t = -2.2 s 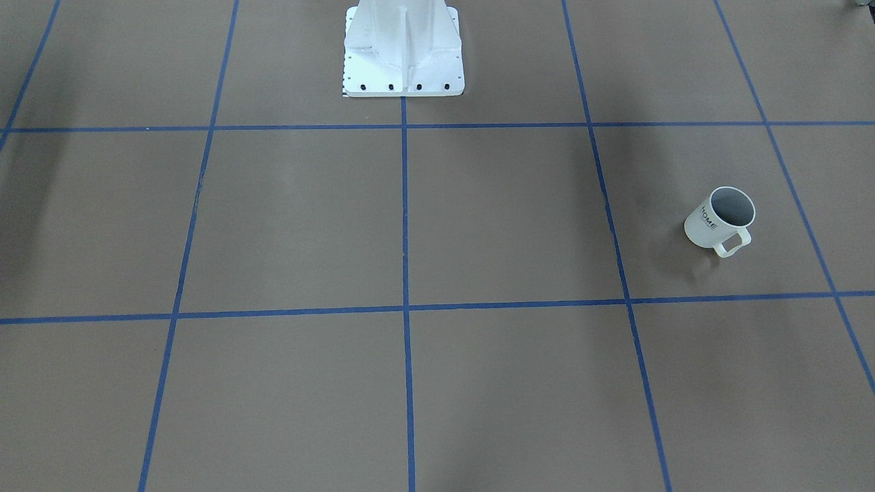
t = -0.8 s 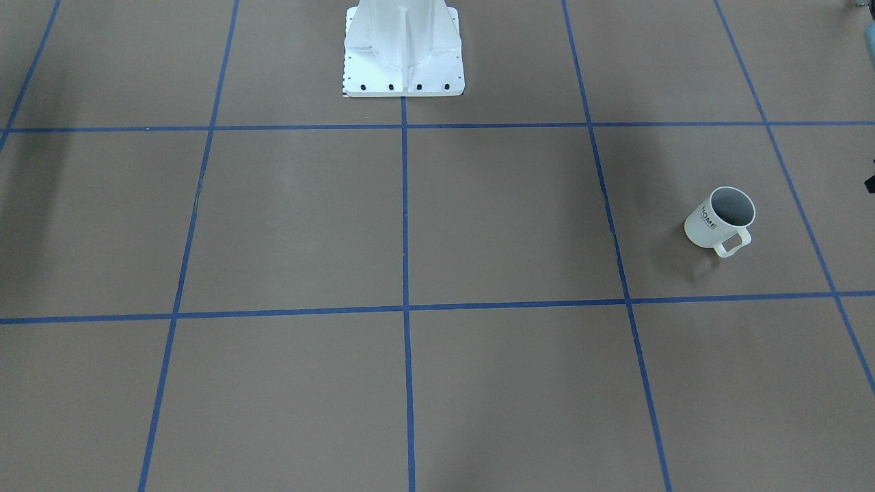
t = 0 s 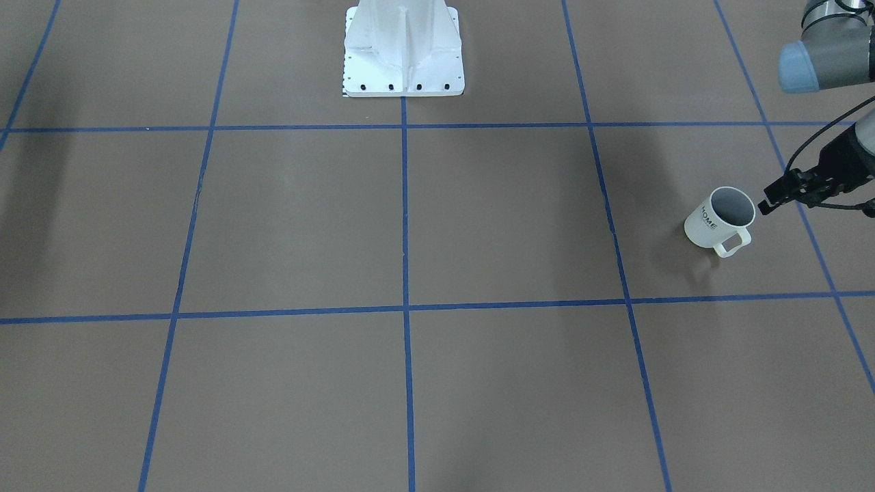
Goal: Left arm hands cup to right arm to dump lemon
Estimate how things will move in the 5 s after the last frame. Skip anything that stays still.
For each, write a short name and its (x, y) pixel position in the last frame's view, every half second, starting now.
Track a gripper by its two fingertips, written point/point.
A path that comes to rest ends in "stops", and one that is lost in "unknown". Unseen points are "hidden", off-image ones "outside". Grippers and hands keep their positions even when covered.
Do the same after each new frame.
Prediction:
white mug: (719, 220) (719, 220) (719, 220) (719, 220) (713, 226) (702, 233) (643, 252) (583, 271) (507, 287) (430, 303) (408, 302)
yellow-green lemon: hidden hidden hidden hidden hidden hidden hidden (576, 276) (505, 293) (429, 310) (407, 308)
robot's left gripper: (805, 206)/(763, 212) (776, 206)/(734, 211) (768, 208)/(727, 213) (760, 212)/(727, 216) (737, 215)/(735, 215) (732, 226)/(730, 226) (706, 243)/(704, 244) (620, 254)/(618, 255) (531, 277)/(529, 278) (456, 286)/(454, 287) (416, 296)/(413, 297)
robot's right gripper: outside outside outside outside outside outside outside (55, 243)/outside (137, 243)/(67, 278) (218, 233)/(151, 272) (306, 214)/(248, 250)

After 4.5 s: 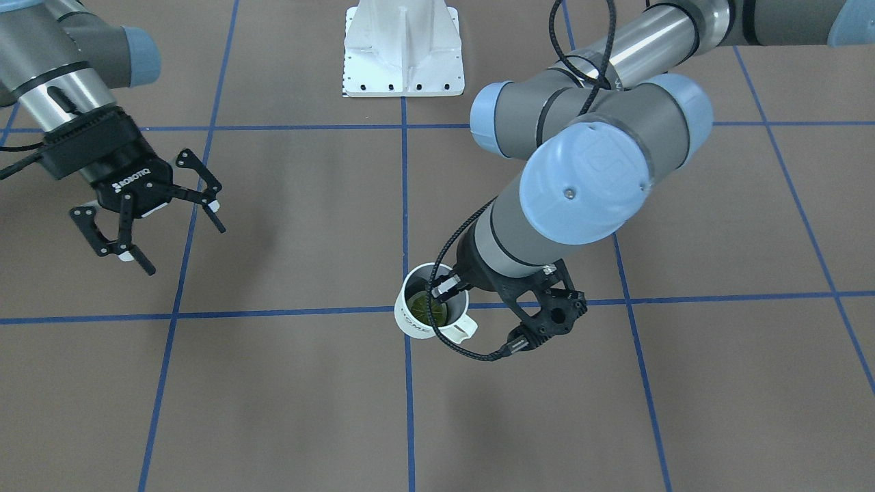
white mug: (431, 303) (408, 302) (386, 300) (364, 298) (398, 284) (403, 273) (385, 256) (376, 248) (372, 243) stops
yellow-green lemon: (429, 310) (407, 308) (385, 306) (364, 303) (394, 291) (399, 278) (379, 260) (371, 252) (367, 247) stops
robot's left gripper: (458, 286)/(455, 288) (416, 295)/(414, 297) (391, 286)/(389, 287) (389, 281)/(386, 282) (420, 271)/(418, 273) (430, 257)/(428, 259) (411, 242)/(409, 243) (396, 229)/(393, 230) stops
robot's right gripper: (216, 233)/(148, 272) (305, 215)/(246, 250) (335, 212)/(281, 246) (353, 211)/(300, 245) (373, 210)/(321, 244) (388, 207)/(336, 242) (390, 207)/(338, 242) (389, 209)/(338, 244) stops

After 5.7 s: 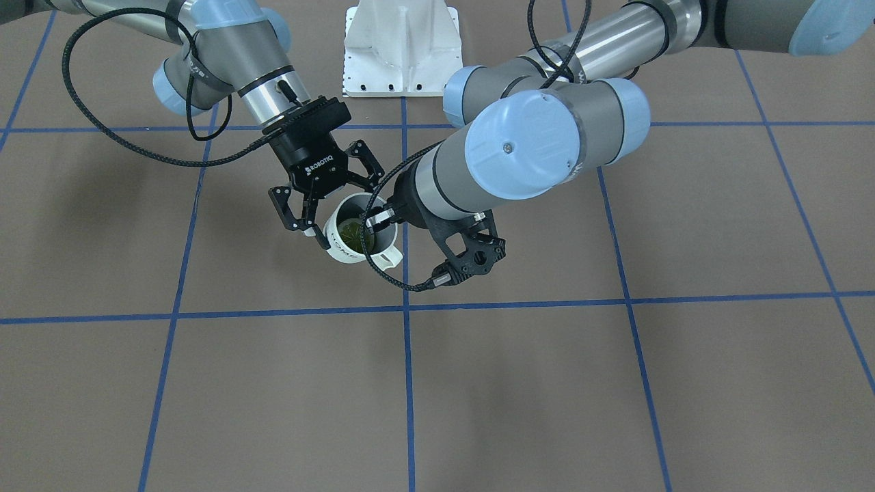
white mug: (361, 230) (357, 223) (355, 220) (354, 219) (346, 226) (328, 238) (227, 252) (60, 268) hidden hidden hidden
yellow-green lemon: (354, 234) (350, 228) (349, 225) (349, 225) (342, 231) (324, 244) hidden hidden hidden hidden hidden
robot's left gripper: (386, 217)/(384, 218) (380, 208)/(377, 209) (379, 207)/(377, 208) (380, 206)/(375, 208) (400, 198)/(358, 215) (422, 205)/(367, 228) (465, 232)/(411, 258) (503, 253)/(451, 280) (510, 256)/(458, 284) stops
robot's right gripper: (383, 215)/(330, 249) (383, 216)/(331, 250) (384, 218)/(334, 250) (383, 220)/(336, 251) (381, 223)/(334, 253) (371, 231)/(322, 260) (280, 279)/(220, 302) (79, 284)/(3, 295) outside outside outside

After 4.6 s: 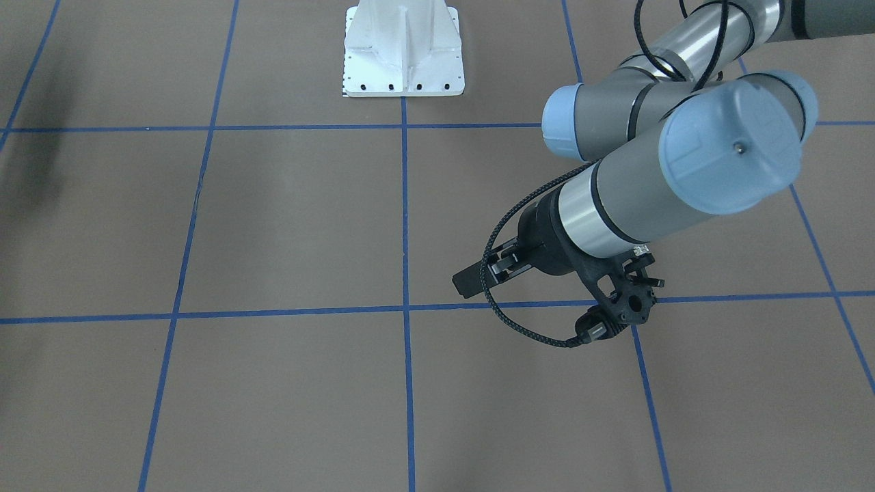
robot's left gripper: (512, 259)/(460, 287) (512, 260)/(461, 287) (513, 264)/(460, 292) (515, 270)/(463, 297) (519, 276)/(465, 302) (518, 278)/(463, 303) (517, 281)/(461, 306) (516, 289)/(459, 312) stops

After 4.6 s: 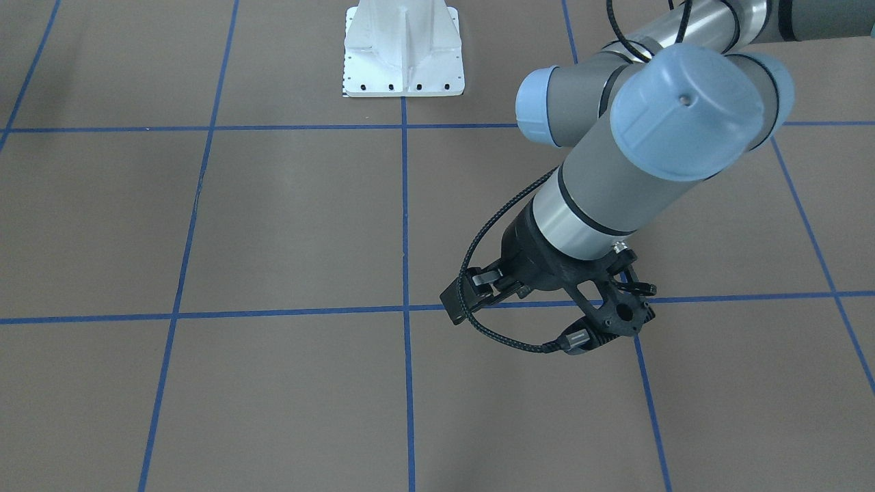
robot's left gripper: (515, 294)/(455, 316) (515, 295)/(455, 317) (513, 294)/(453, 316) (509, 292)/(448, 314) (502, 290)/(441, 311) (501, 291)/(442, 312) (495, 288)/(436, 308) (495, 288)/(437, 308) (494, 288)/(435, 308) (492, 286)/(433, 306) (486, 280)/(426, 300)
robot's right gripper: outside outside outside outside outside outside outside outside outside outside (138, 363)/(62, 379)

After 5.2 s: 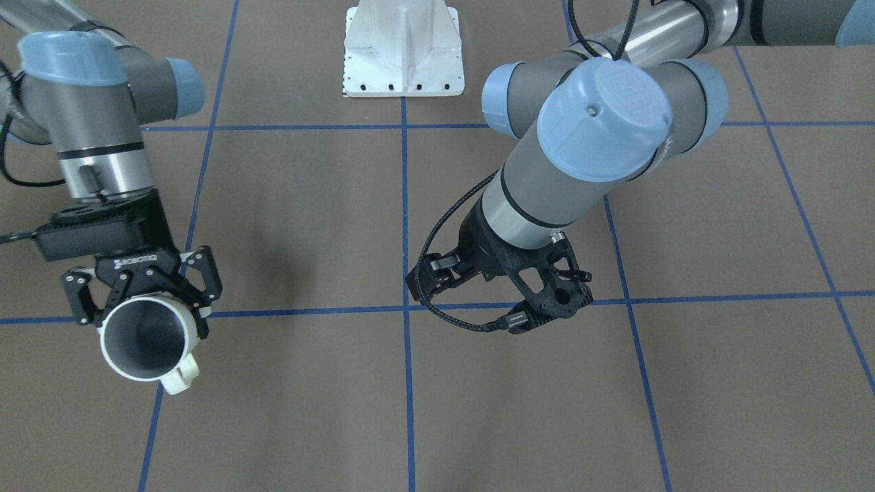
white mug: (150, 340) (237, 297) (317, 257) (339, 239) (357, 224) stops
robot's left gripper: (482, 277)/(423, 297) (468, 265)/(408, 285) (451, 242)/(390, 259) (441, 227)/(380, 244) (429, 213)/(369, 227) (417, 205)/(357, 217) (411, 209)/(366, 218) (402, 214)/(375, 219) (398, 215)/(378, 218) (394, 214)/(378, 216) (388, 214)/(382, 215)
robot's right gripper: (191, 343)/(117, 357) (293, 304)/(225, 312) (344, 272)/(280, 277) (381, 241)/(322, 244) stops

